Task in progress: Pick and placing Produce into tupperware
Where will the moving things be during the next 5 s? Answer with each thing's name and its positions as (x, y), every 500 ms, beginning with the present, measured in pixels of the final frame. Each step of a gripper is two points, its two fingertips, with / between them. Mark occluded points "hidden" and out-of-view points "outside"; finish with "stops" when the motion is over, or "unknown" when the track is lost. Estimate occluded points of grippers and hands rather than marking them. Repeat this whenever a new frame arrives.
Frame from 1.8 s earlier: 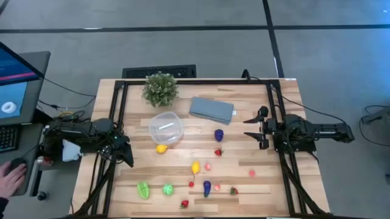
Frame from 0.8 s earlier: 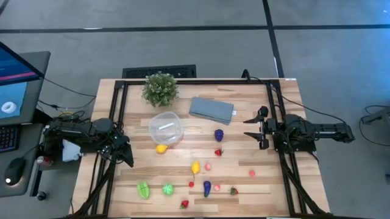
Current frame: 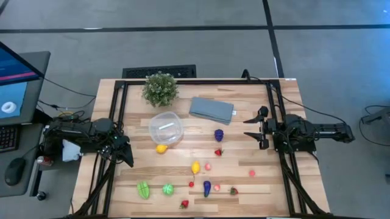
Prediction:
robot's left gripper: (133, 164)/(133, 167) (133, 164)/(133, 167) (133, 164)/(133, 167) (133, 164)/(133, 167) (134, 163)/(133, 166) (132, 163)/(132, 167) (146, 143)/(143, 152) (148, 112)/(151, 117) (153, 131)/(151, 138) (151, 141)/(148, 148) (151, 147)/(146, 153)

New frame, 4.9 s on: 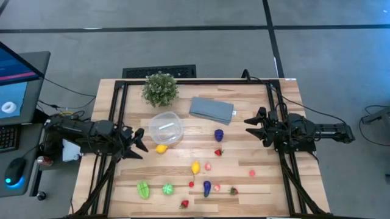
yellow toy lemon: (161, 148) (161, 148) (161, 148) (161, 148) (161, 148) (166, 152) (170, 156) (176, 158) (184, 159) (193, 156) (202, 150)
robot's left gripper: (149, 151)/(144, 158) (151, 146)/(149, 152) (152, 148)/(151, 154) (154, 149)/(155, 157) (155, 147)/(157, 154) (159, 148)/(160, 155) (160, 151)/(161, 159) (163, 156)/(164, 163) (174, 158)/(172, 166) (183, 156)/(179, 163) (191, 150)/(188, 157)

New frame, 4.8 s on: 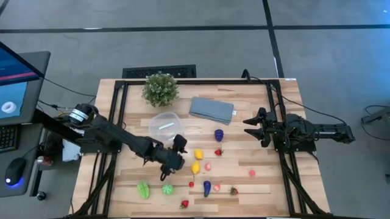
yellow toy lemon: (199, 154) (206, 145) (208, 133) (210, 123) (211, 126) (211, 129) (211, 132) stops
robot's left gripper: (188, 152)/(184, 158) (189, 151)/(186, 158) (182, 159)/(179, 167) (182, 160)/(179, 168) (187, 161)/(184, 169) (192, 160)/(188, 167) (198, 137)/(197, 145) (207, 134)/(207, 142) (213, 131)/(210, 138) (212, 129)/(208, 135) (211, 127)/(206, 132)
robot's right gripper: (244, 130)/(243, 121) (243, 133)/(242, 124) (242, 139)/(241, 128) (239, 139)/(238, 128) (233, 142)/(231, 131) (231, 142)/(229, 131) (230, 139)/(229, 127) (232, 142)/(231, 131) (236, 147)/(234, 136) stops

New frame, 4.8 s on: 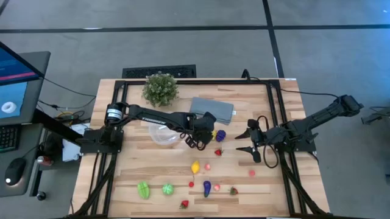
purple toy grapes: (221, 136) (220, 135) (220, 135) (219, 135) (220, 135) (220, 135) (222, 135) (228, 135) stops
robot's left gripper: (210, 129)/(205, 134) (203, 125)/(199, 131) (183, 132)/(181, 140) (162, 135)/(162, 144) (154, 140)/(155, 149) (149, 141)/(150, 150) stops
robot's right gripper: (236, 149)/(235, 138) (235, 144)/(235, 134) (229, 137)/(230, 126) (218, 136)/(218, 126) (212, 136)/(213, 126) (212, 135)/(214, 126) (211, 137)/(214, 129) (213, 138)/(215, 130) (216, 139)/(217, 130) stops

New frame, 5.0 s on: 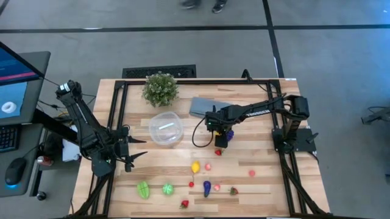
yellow toy lemon: (219, 132) (219, 132) (219, 132) (219, 132) (219, 132) (219, 132) (218, 132) (215, 133) (209, 136) (200, 137) (189, 134)
robot's right gripper: (219, 139)/(220, 130) (218, 139)/(219, 130) (218, 139)/(219, 131) (218, 139)/(219, 131) (218, 139)/(219, 131) (218, 139)/(219, 131) (218, 139)/(219, 131) (215, 140)/(216, 133) (210, 142)/(210, 134) (202, 144)/(201, 136) (188, 139)/(186, 131)

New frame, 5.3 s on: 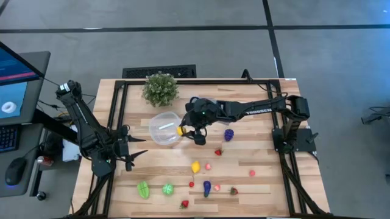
yellow toy lemon: (182, 131) (177, 129) (173, 127) (171, 126) (172, 127) (174, 128) (171, 132) (169, 136) stops
robot's right gripper: (182, 136)/(180, 126) (177, 134)/(176, 124) (169, 133)/(168, 124) (171, 130)/(170, 122) (174, 132)/(173, 124) (174, 132)/(174, 124) (174, 134)/(173, 124) (192, 140)/(191, 130) (205, 141)/(205, 130) (216, 142)/(219, 131) (229, 130)/(237, 123)

